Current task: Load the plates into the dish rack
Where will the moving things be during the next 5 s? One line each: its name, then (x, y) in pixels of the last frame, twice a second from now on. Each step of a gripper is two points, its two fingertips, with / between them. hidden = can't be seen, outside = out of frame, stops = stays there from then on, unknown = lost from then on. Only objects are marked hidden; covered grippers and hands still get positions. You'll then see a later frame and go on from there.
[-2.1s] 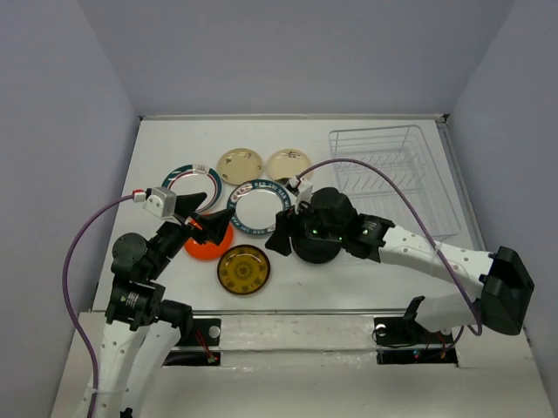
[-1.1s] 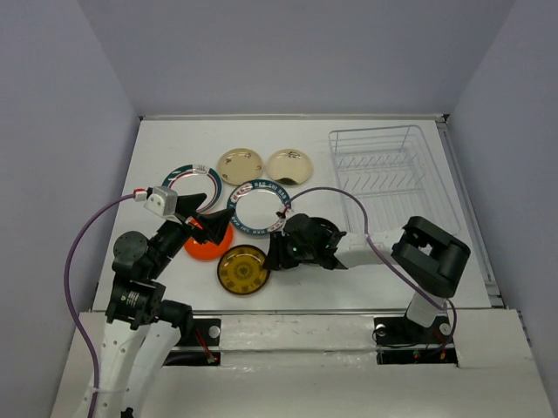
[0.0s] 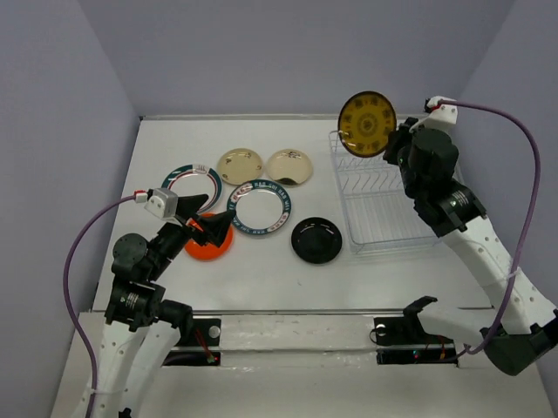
yellow patterned plate: (367, 125) (359, 153) (356, 159) (352, 167) stops
orange plate: (208, 237) (208, 237) (208, 237) (208, 237) (208, 237) (208, 237) (207, 237) (207, 237) (236, 224) (374, 113) (378, 146)
robot's left gripper: (209, 194)/(235, 208) (209, 195)/(235, 208) (206, 194)/(233, 205) (206, 194)/(233, 205) (203, 193)/(230, 203) (182, 192)/(212, 192) (150, 201)/(180, 188) (154, 200)/(184, 189) (158, 199)/(188, 190) (162, 198)/(193, 190) (175, 196)/(205, 190)
robot's right gripper: (387, 133)/(387, 133) (383, 147)/(383, 147) (375, 153)/(375, 153) (371, 157)/(371, 157) (353, 163)/(367, 160) (299, 165)/(322, 159) (223, 241)/(239, 236) (219, 245)/(226, 245) (242, 244)/(242, 244) (392, 128)/(392, 128) (402, 149)/(402, 149)

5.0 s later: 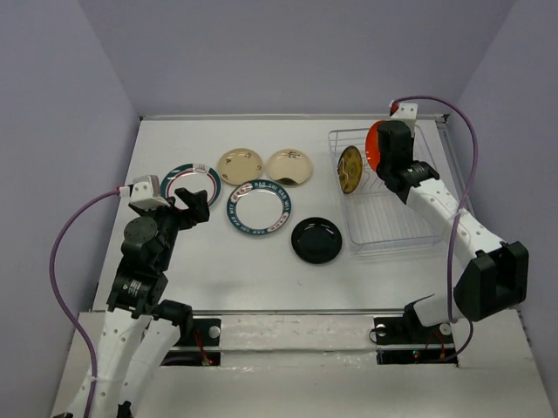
orange plate: (378, 146) (370, 155) (364, 162) (360, 169) stops
white plate with lettered teal rim: (259, 207) (259, 207) (259, 207) (259, 207) (259, 207) (259, 207) (259, 210) (254, 212) (262, 207) (271, 202) (290, 186)
robot's left gripper: (175, 196)/(205, 190) (184, 197)/(213, 192) (187, 198)/(215, 193) (207, 222)/(229, 211) (210, 232)/(227, 218) (226, 224)/(235, 217) (234, 215)/(234, 215) (223, 218)/(223, 218) (224, 209)/(224, 209) (235, 201)/(235, 201) (229, 192)/(243, 188)
robot's right gripper: (402, 149)/(402, 149) (391, 154)/(391, 154) (386, 158)/(386, 158) (374, 163)/(379, 163) (377, 152)/(400, 154) (372, 165)/(394, 167) (350, 179)/(368, 179) (325, 193)/(341, 191) (296, 201)/(312, 198) (294, 194)/(300, 193) (315, 175)/(315, 175)

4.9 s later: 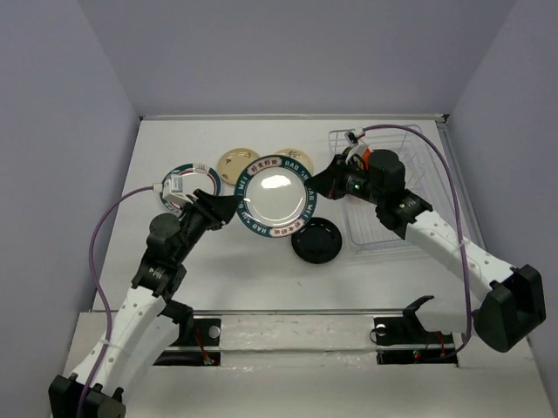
white plate with lettered teal rim: (276, 196) (331, 159) (404, 132) (393, 148) (384, 158) (376, 161) stops
white plate with green and red rim: (190, 188) (190, 188) (190, 188) (190, 188) (190, 188) (190, 188) (190, 188) (190, 188) (190, 188) (189, 190) (202, 172)
robot's left gripper: (232, 198)/(240, 195) (209, 183)/(231, 178) (209, 199)/(232, 192) (212, 206)/(233, 195) (206, 207)/(226, 194) (197, 216)/(214, 196) (177, 224)/(187, 201) (180, 229)/(188, 205) (184, 219)/(190, 200) (182, 203)/(182, 203) (175, 193)/(175, 193)
robot's right gripper: (306, 180)/(306, 180) (360, 154)/(360, 154) (431, 130)/(432, 130) (419, 140)/(419, 140) (406, 146)/(406, 146) (385, 152)/(391, 151) (381, 147)/(410, 147) (369, 160)/(395, 161) (360, 168)/(384, 167) (361, 167)/(385, 165) (331, 173)/(350, 169)

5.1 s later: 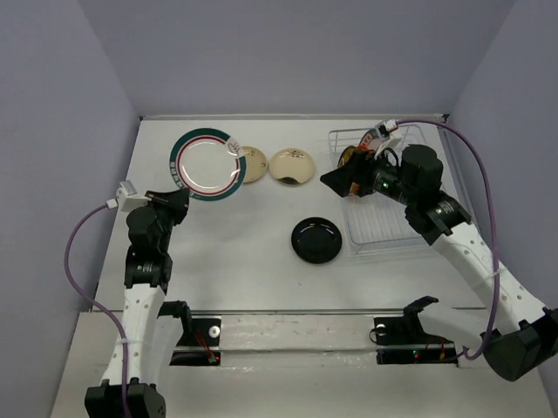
white plate with green and red rim: (208, 165) (289, 160) (358, 136) (417, 118) (409, 137) (393, 156) (383, 161) stops
black plate: (316, 240) (316, 240) (316, 240) (316, 240) (316, 240) (316, 240) (316, 240) (316, 240) (319, 241) (317, 233) (303, 212)
robot's left gripper: (187, 189)/(187, 189) (245, 187)/(245, 187) (247, 189)/(260, 189) (231, 200)/(252, 204) (231, 205)/(253, 209) (247, 223)/(267, 225) (264, 238)/(286, 239) (278, 235)/(298, 236) (295, 236)/(299, 236) (288, 230)/(288, 230) (259, 189)/(259, 189)
robot's right gripper: (321, 177)/(339, 172) (302, 173)/(318, 170) (328, 159)/(328, 159) (441, 120)/(441, 120) (427, 134)/(428, 134) (407, 152)/(408, 152) (395, 156)/(406, 156) (409, 145)/(434, 150) (405, 159)/(427, 165) (371, 175)/(392, 177) (319, 198)/(331, 189)

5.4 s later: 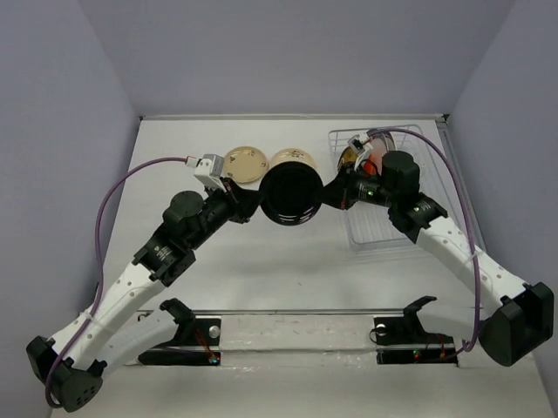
black plate: (291, 193) (353, 162) (424, 129) (406, 141) (393, 149) (400, 154) (399, 158) (394, 162) (390, 167) stops
robot's left gripper: (262, 193)/(264, 193) (231, 195)/(258, 200) (219, 206)/(247, 211) (218, 205)/(246, 210) (223, 206)/(251, 210) (225, 202)/(254, 205) (227, 200)/(255, 203) (240, 187)/(268, 185) (224, 175)/(244, 161) (223, 184)/(234, 171) (229, 177)/(232, 173)
robot's right gripper: (311, 194)/(311, 194) (406, 123)/(406, 123) (439, 139)/(439, 139) (418, 152)/(418, 152) (408, 157)/(408, 157) (420, 154)/(420, 154) (411, 163)/(411, 163) (400, 167)/(406, 169) (420, 161)/(434, 166) (403, 156)/(419, 158) (386, 168)/(401, 168)

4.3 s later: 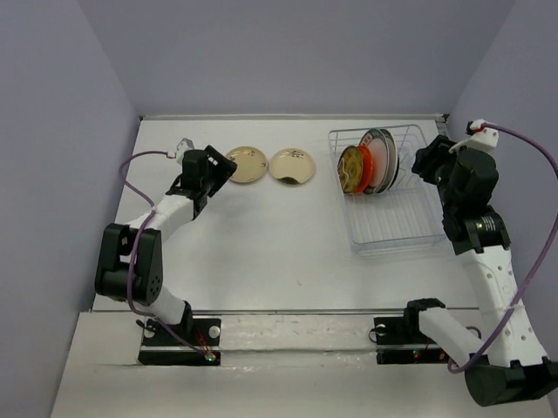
beige floral plate: (245, 165) (240, 167) (235, 169) (260, 176) (307, 187) (347, 169) (433, 123) (421, 143) (407, 150) (405, 158) (400, 164)
robot's left gripper: (221, 179)/(236, 164) (226, 184)/(235, 173) (228, 173)/(228, 173) (231, 163)/(231, 163) (280, 189)/(280, 189) (272, 196)/(289, 196) (260, 214)/(279, 216) (264, 219)/(281, 222) (264, 220)/(281, 222) (265, 220)/(282, 221) (265, 206)/(286, 203)
robot's right gripper: (419, 150)/(436, 155) (393, 162)/(409, 163) (379, 173)/(393, 173) (351, 178)/(368, 177) (323, 183)/(338, 181) (356, 155)/(356, 155) (451, 124)/(451, 124) (434, 135)/(434, 135) (420, 143)/(420, 143) (420, 145)/(420, 145) (408, 158)/(423, 159)

